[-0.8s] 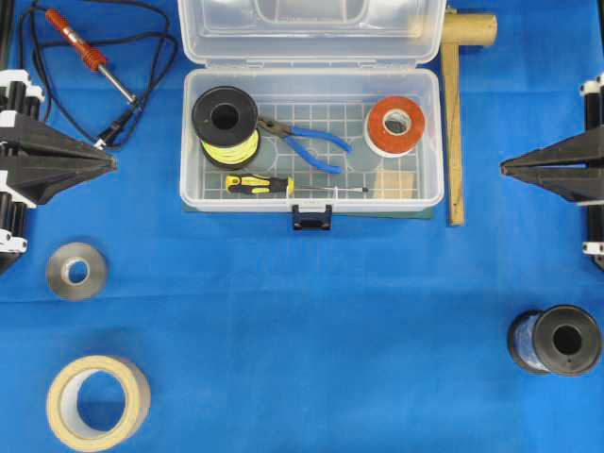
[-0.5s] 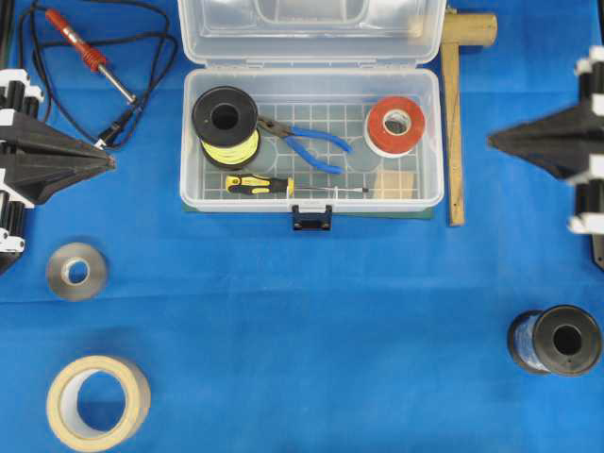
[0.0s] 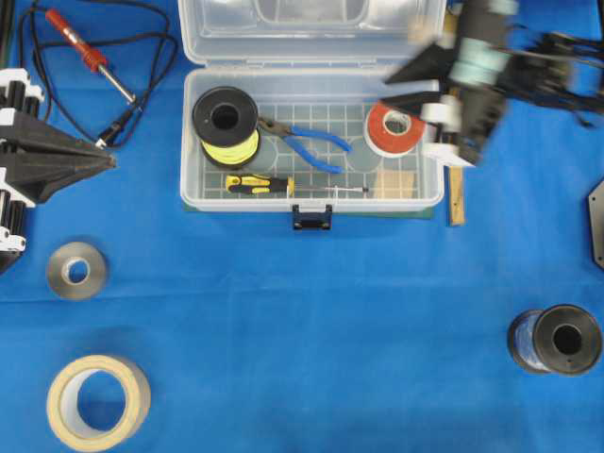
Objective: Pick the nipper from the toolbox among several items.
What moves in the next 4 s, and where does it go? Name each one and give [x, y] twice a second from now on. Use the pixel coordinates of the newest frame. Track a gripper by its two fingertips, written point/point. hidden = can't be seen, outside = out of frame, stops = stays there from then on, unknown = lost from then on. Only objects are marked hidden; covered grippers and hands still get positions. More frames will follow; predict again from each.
blue-handled nipper pliers: [304, 143] [304, 143] [304, 143] [311, 132] [318, 122] [315, 207] [310, 296] stops
robot's right gripper: [379, 108]/[388, 75] [320, 137]/[332, 92] [316, 153]/[326, 112] [316, 137]/[319, 125] [333, 98]/[337, 83] [332, 254]/[331, 238] [325, 293]/[325, 279] [325, 310]/[326, 254] [400, 266]/[396, 206]

